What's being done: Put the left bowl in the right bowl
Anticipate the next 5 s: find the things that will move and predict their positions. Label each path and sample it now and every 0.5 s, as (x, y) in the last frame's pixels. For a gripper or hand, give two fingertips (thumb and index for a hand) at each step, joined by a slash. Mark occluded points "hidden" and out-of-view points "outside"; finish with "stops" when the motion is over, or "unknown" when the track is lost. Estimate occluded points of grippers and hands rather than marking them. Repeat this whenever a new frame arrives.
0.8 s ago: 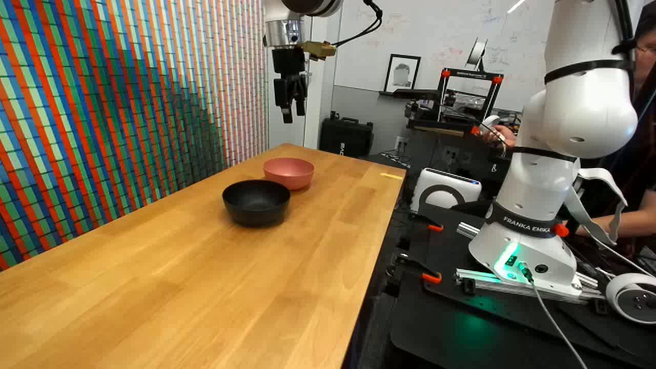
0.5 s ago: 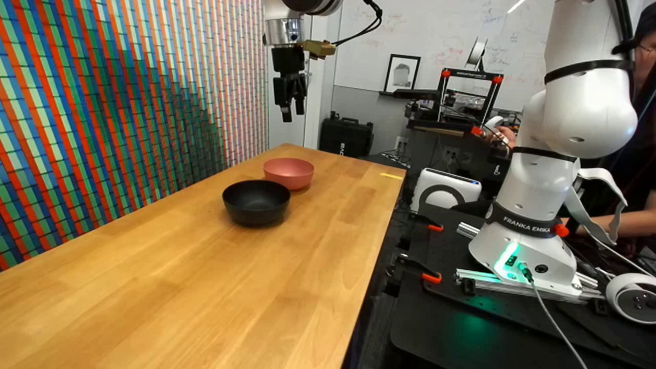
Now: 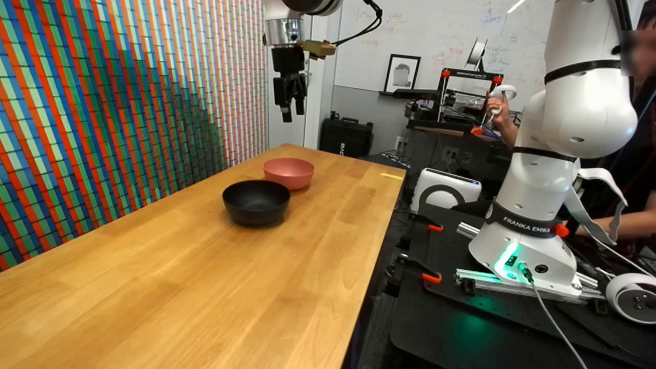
black bowl: (256, 202) (256, 202) (256, 202) (256, 202) (256, 202) (250, 199) (241, 191) (237, 167) (241, 145) (258, 153) (275, 161)
operator's hand: (502, 95)/(489, 107) (479, 98)/(465, 109) (466, 119)/(453, 125) (457, 134)/(446, 139) (456, 136)/(445, 145) (457, 135)/(446, 144) (458, 114)/(448, 123) (470, 103)/(459, 111) (484, 104)/(473, 112) (485, 108)/(474, 116) (485, 111)/(475, 120)
gripper: (300, 114)/(289, 122) (267, 104)/(250, 111) (258, 132)/(239, 144) (265, 159)/(247, 175) (271, 175)/(257, 189) (269, 187)/(264, 192) (263, 182)/(261, 183) (251, 150)/(250, 151) (268, 128)/(267, 128) (295, 134)/(294, 134) (306, 152)/(304, 152)

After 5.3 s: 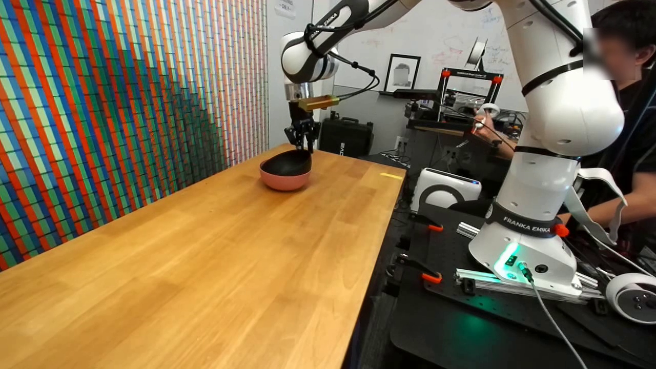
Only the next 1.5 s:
operator's hand: (486, 113)/(476, 123) (483, 101)/(473, 110) (480, 90)/(469, 98) (479, 82)/(467, 89)
gripper: (311, 153)/(303, 156) (295, 115)/(276, 120) (270, 99)/(252, 103) (273, 98)/(257, 104)

